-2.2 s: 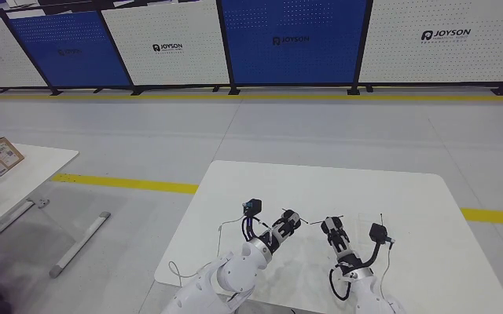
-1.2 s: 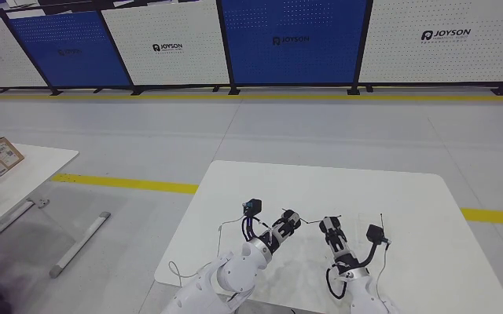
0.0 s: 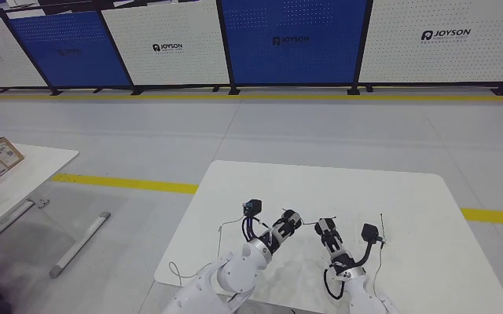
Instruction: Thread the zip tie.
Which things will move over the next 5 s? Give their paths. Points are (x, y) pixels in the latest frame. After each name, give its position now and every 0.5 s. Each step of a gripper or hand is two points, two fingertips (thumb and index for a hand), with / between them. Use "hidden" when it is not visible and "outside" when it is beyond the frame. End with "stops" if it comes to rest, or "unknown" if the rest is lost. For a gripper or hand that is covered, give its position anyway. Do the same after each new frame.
robot's left gripper: (299, 212)/(299, 212) (302, 212)/(302, 212) (302, 212)/(302, 212) (299, 210)/(299, 210) (300, 210)/(300, 210) (297, 213)/(302, 208) (301, 217)/(305, 213) (303, 216)/(303, 216) (304, 217)/(304, 216) stops

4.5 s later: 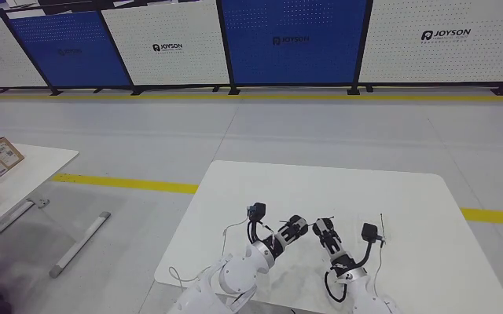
black zip tie: (293, 223) (294, 224) (292, 220) (289, 213) (286, 206) (284, 206) (287, 208) (290, 211) (293, 215) (296, 219) (299, 222)
black zip tie: (317, 223) (320, 223) (318, 218) (313, 209) (308, 200) (307, 200) (310, 203) (314, 207) (317, 211) (321, 215) (323, 220)
robot's left gripper: (305, 218)/(305, 218) (304, 220)/(308, 217) (305, 219)/(305, 219) (307, 221)/(307, 220) (292, 201)/(292, 201) (290, 201)/(290, 201) (292, 203)/(292, 203) (292, 202)/(292, 201) (298, 208)/(298, 208) (304, 217)/(305, 217) (305, 218)/(306, 218)
robot's right gripper: (317, 219)/(317, 219) (321, 219)/(321, 219) (322, 219)/(322, 219) (320, 220)/(320, 220) (321, 219)/(330, 230) (323, 221)/(336, 231) (308, 230)/(339, 231) (304, 232)/(334, 232) (304, 230)/(336, 230) (308, 226)/(320, 226) (307, 225)/(321, 224)

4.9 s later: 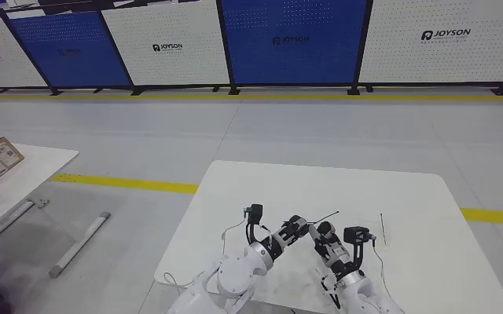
black zip tie: (324, 219) (321, 222) (321, 223) (324, 223) (322, 223) (319, 223) (315, 223) (310, 224) (305, 226) (305, 227) (298, 221)
robot's right gripper: (307, 225)/(321, 224) (308, 224)/(315, 223) (306, 225)/(314, 224) stops

